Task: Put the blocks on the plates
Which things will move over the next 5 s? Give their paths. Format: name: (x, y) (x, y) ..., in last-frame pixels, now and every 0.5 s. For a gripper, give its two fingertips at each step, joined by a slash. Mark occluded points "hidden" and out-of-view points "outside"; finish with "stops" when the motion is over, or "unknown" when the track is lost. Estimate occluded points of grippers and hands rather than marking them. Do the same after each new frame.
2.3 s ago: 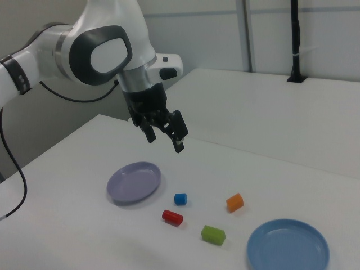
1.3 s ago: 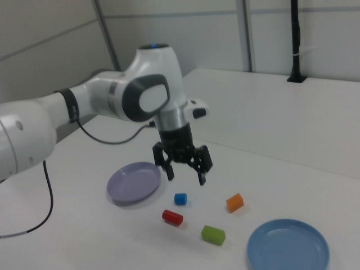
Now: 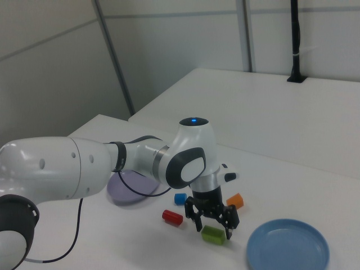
green block: (213, 235) (235, 232) (256, 230) (266, 234) (272, 239) (278, 245) stops
orange block: (235, 202) (235, 202) (235, 202) (235, 202) (235, 202) (235, 202) (238, 202) (242, 201) (256, 210) (283, 232) (291, 237)
gripper: (229, 237)/(202, 231) (227, 239)/(208, 234) (265, 229)/(244, 222) (288, 254)/(267, 245) (292, 248)/(262, 235) (250, 215)/(230, 200) (243, 216)/(230, 202) (244, 206)/(238, 199) (277, 210)/(270, 203) (297, 241)/(290, 232) (302, 245)/(286, 225)

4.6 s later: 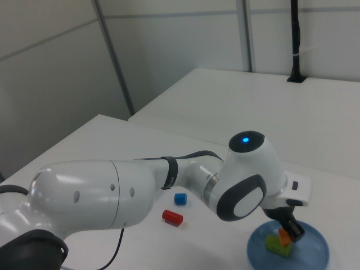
orange block: (287, 235) (291, 237) (295, 238) (298, 240) stops
blue cylinder: (181, 199) (181, 199) (181, 199) (181, 199) (181, 199) (181, 198) (168, 191) (137, 176) (137, 178) (143, 182) (146, 184)
gripper: (297, 240)/(290, 231) (301, 244)/(284, 223) (238, 196)/(218, 181) (207, 196)/(183, 191) (188, 201)/(163, 201) (187, 203)/(174, 202) (185, 194)/(175, 194) (142, 175)/(132, 175) (147, 183)/(136, 183) (154, 175)/(132, 175) (185, 201)/(161, 193)

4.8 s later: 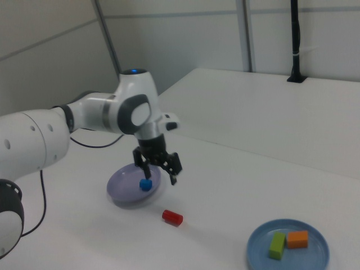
red cylinder: (173, 218) (173, 218) (174, 218) (175, 218) (160, 197) (143, 176) (138, 180) (134, 185) (132, 189) (131, 194) (131, 194)
gripper: (173, 183)/(150, 178) (187, 215)/(163, 208) (188, 218)/(164, 213) (187, 221)/(166, 217) (186, 209)/(169, 206) (146, 178)/(131, 176) (143, 187)/(129, 185) (146, 183)/(127, 181) (157, 173)/(137, 169) (175, 167)/(153, 160) (168, 169)/(145, 160)

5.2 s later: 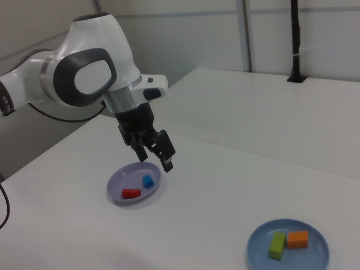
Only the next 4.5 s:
gripper: (169, 169)/(146, 160) (169, 171)/(146, 160) (177, 171)/(154, 160) (181, 168)/(158, 157) (184, 170)/(160, 160) (185, 169)/(159, 161) stops

